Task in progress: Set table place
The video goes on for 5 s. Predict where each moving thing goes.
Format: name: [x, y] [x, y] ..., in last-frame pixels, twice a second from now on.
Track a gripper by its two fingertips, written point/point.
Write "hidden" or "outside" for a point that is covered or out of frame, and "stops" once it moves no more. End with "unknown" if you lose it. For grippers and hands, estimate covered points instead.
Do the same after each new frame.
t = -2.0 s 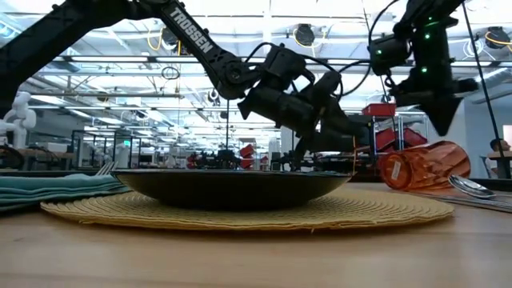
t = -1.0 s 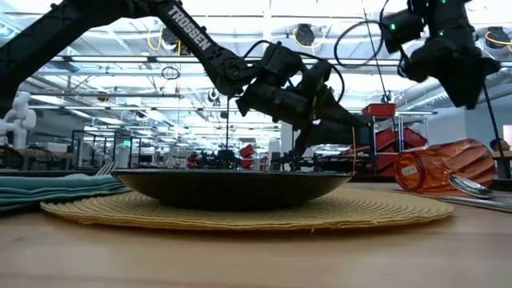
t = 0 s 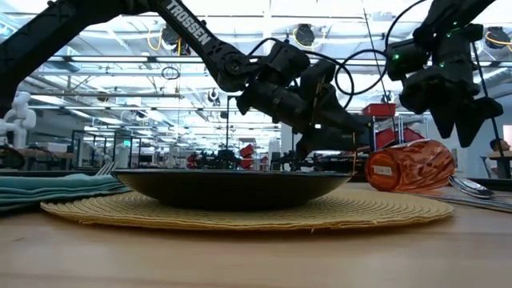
red textured plastic cup: [410, 166] [410, 166] [411, 166] [411, 166] [406, 165] [398, 161] [395, 150] [387, 133] [379, 120] [365, 130] [351, 140]
robot's left gripper: [358, 144]/[363, 129] [357, 147]/[363, 133] [358, 147]/[364, 133] [359, 147]/[365, 133] [361, 146]/[368, 132] [363, 147]/[371, 134] [363, 148]/[370, 135] [309, 123]/[315, 116] [167, 91]/[167, 93] [151, 88]/[154, 88] [149, 94]/[151, 94]
robot's right gripper: [448, 139]/[467, 148] [410, 125]/[427, 139] [400, 117]/[415, 130] [410, 133]/[426, 143] [406, 136]/[423, 149] [385, 125]/[401, 141] [383, 139]/[384, 141] [382, 106]/[382, 107] [371, 118]/[371, 118] [347, 133]/[347, 133] [340, 136]/[340, 136]

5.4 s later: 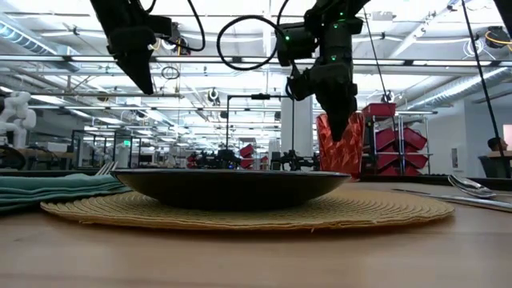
robot's left gripper: [149, 94]/[151, 94] [149, 93]/[151, 94] [149, 93]/[151, 93] [150, 93]/[151, 93] [145, 94]/[146, 95] [191, 67]/[192, 64] [184, 76]/[183, 70] [169, 85]/[168, 80] [150, 63]/[148, 56] [142, 78]/[140, 72] [142, 89]/[137, 84]
robot's right gripper: [338, 141]/[338, 141] [335, 143]/[335, 143] [336, 150]/[336, 150] [336, 142]/[339, 146] [343, 88]/[343, 93] [358, 1]/[352, 16] [377, 57]/[365, 69] [387, 68]/[374, 80] [414, 30]/[398, 44] [419, 58]/[404, 70] [415, 83]/[402, 95]

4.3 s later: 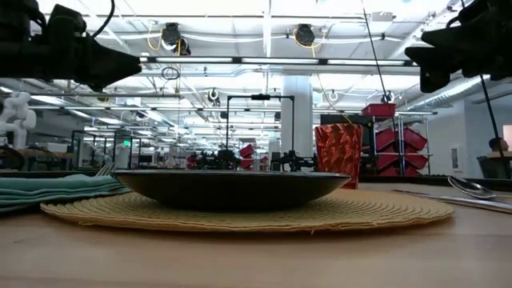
robot's left gripper: [142, 67]/[140, 60] [142, 82]/[139, 76] [142, 91]/[136, 85] stops
robot's right gripper: [419, 40]/[405, 52] [416, 74]/[402, 86] [415, 85]/[401, 95] stops

